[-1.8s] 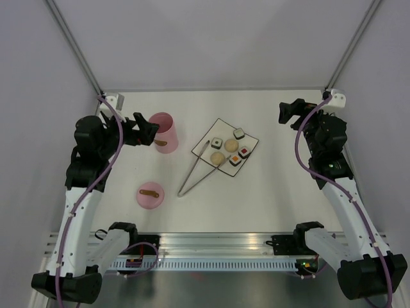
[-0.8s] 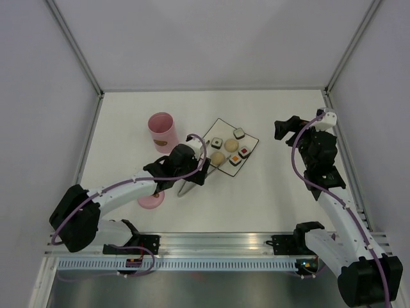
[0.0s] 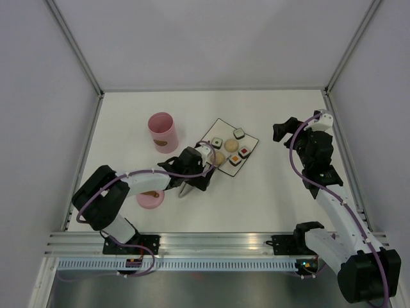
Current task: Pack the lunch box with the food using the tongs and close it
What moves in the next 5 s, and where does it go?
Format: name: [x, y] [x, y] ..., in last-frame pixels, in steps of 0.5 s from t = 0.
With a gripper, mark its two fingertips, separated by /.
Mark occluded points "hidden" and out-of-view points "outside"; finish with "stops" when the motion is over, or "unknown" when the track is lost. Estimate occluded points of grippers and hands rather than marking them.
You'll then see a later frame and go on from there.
metal tongs: [201, 170] [202, 171] [205, 172] [207, 174] [207, 177] [204, 175] [202, 170] hidden [154, 137] stops
round beige bun: [218, 158] [218, 158] [218, 158] [218, 158] [218, 158] hidden hidden hidden [159, 115] hidden hidden
robot's left gripper: [192, 174]/[208, 183] [193, 172]/[208, 180] [199, 173]/[212, 181] [197, 177]/[212, 183] [197, 181]/[206, 185] [194, 185]/[201, 188] [196, 170]/[202, 173] [172, 144]/[179, 145] [150, 141]/[157, 141] [151, 144]/[158, 144] [148, 145]/[160, 144]

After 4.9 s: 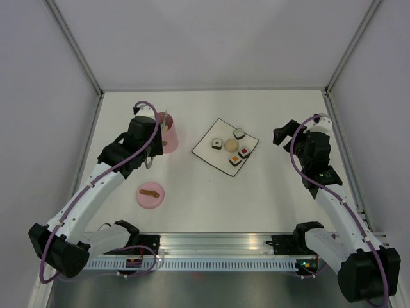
metal tongs: [156, 138] [161, 135] [200, 147] [208, 151] [210, 151] [212, 152] [198, 140] [181, 126] [161, 133] [160, 133] [172, 133]
robot's left gripper: [148, 144]/[160, 144] [157, 140]/[167, 140] [195, 152]/[203, 155] [199, 159]/[208, 161] [202, 155]/[212, 158] [203, 158]/[213, 161] [204, 157]/[210, 159] [176, 131]/[183, 132] [149, 138]/[156, 138] [147, 140]/[160, 140] [171, 135]/[184, 137]
robot's right gripper: [275, 130]/[294, 137] [277, 130]/[295, 138] [281, 135]/[299, 145] [281, 135]/[299, 145] [281, 135]/[300, 145] [281, 136]/[299, 146] [280, 136]/[299, 146] [280, 136]/[299, 146] [280, 136]/[298, 146] [279, 137]/[298, 147] [282, 139]/[300, 151]

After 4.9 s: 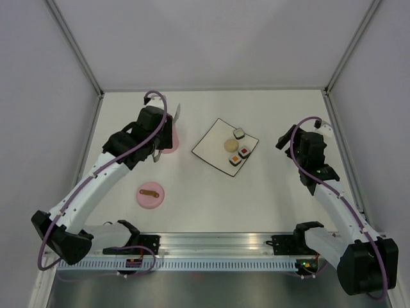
metal tongs: [164, 131] [197, 141] [219, 149] [221, 154] [223, 157] [222, 156] [176, 126] [164, 130] [160, 137] [159, 136] [172, 131]
round beige bun: [231, 145] [231, 145] [231, 145] hidden hidden hidden [176, 94] hidden hidden [167, 125] hidden
robot's left gripper: [157, 137]/[170, 138] [203, 149]/[214, 152] [210, 154]/[222, 158] [211, 159]/[223, 163] [214, 161]/[225, 166] [216, 162]/[222, 164] [178, 130]/[185, 130] [154, 138]/[160, 138] [155, 141]/[161, 140] [151, 142]/[163, 141] [163, 138]/[176, 138]

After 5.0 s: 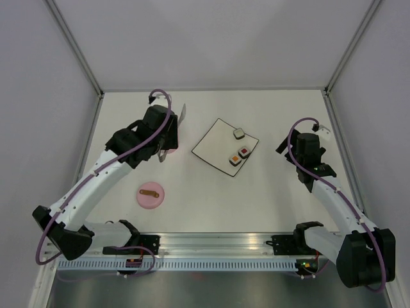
metal tongs: [170, 131] [216, 136] [230, 141] [233, 144] [234, 145] [236, 145] [236, 144] [211, 138] [164, 139] [161, 140] [172, 144]
robot's left gripper: [163, 138]/[176, 138] [216, 143]/[226, 146] [227, 147]/[238, 151] [224, 150]/[234, 154] [225, 151]/[236, 154] [227, 149]/[238, 153] [229, 150]/[236, 152] [203, 141]/[210, 143] [152, 142]/[160, 141] [153, 145]/[164, 145] [157, 144]/[167, 144]
robot's right gripper: [281, 145]/[300, 156] [283, 146]/[301, 158] [282, 150]/[300, 162] [282, 151]/[300, 163] [282, 151]/[301, 163] [283, 151]/[301, 163] [283, 152]/[301, 163] [284, 152]/[302, 164] [282, 153]/[300, 164] stops

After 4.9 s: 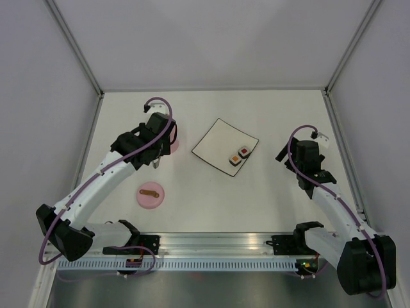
metal tongs: [161, 141] [196, 152] [215, 160] [219, 164] [222, 167] [217, 162] [185, 138] [159, 134] [155, 136] [192, 138] [223, 153]
robot's left gripper: [152, 146]/[164, 146] [189, 146]/[198, 148] [213, 171]/[222, 176] [214, 171]/[224, 178] [212, 171]/[222, 177] [215, 172]/[220, 176] [178, 139]/[185, 141] [152, 139]/[159, 139] [146, 142]/[159, 141] [178, 138]/[190, 141] [219, 161]/[229, 166]
robot's right gripper: [281, 153]/[299, 164] [280, 154]/[298, 166] [281, 154]/[298, 166] [281, 154]/[299, 166] [281, 154]/[299, 166] [281, 155]/[299, 167] [280, 156]/[297, 168] [279, 156]/[296, 168] [278, 156]/[296, 168] [283, 152]/[301, 165] [290, 149]/[308, 162]

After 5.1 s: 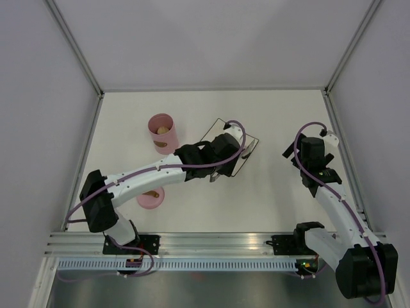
metal tongs: [229, 157] [231, 160] [232, 162] [232, 161] [228, 155] [208, 136] [200, 132] [173, 126] [164, 131] [155, 136] [182, 152]
sushi piece with red centre: [244, 152] hidden hidden hidden hidden [221, 121] [216, 115] [182, 107] hidden hidden hidden
robot's left gripper: [222, 161]/[232, 166] [225, 163]/[234, 169] [223, 164]/[233, 170] [224, 164]/[232, 169] [220, 158]/[226, 162] [201, 138]/[207, 141] [194, 136]/[201, 139] [166, 131]/[174, 133] [149, 142]/[157, 142] [143, 143]/[158, 143] [158, 135]/[171, 136]
robot's right gripper: [290, 150]/[308, 163] [290, 151]/[309, 163] [290, 151]/[309, 163] [290, 152]/[309, 164] [291, 154]/[310, 167] [288, 156]/[305, 170] [280, 157]/[296, 170] [271, 171]/[287, 182] [272, 170]/[289, 180] [270, 165]/[288, 174] [274, 166]/[291, 175]

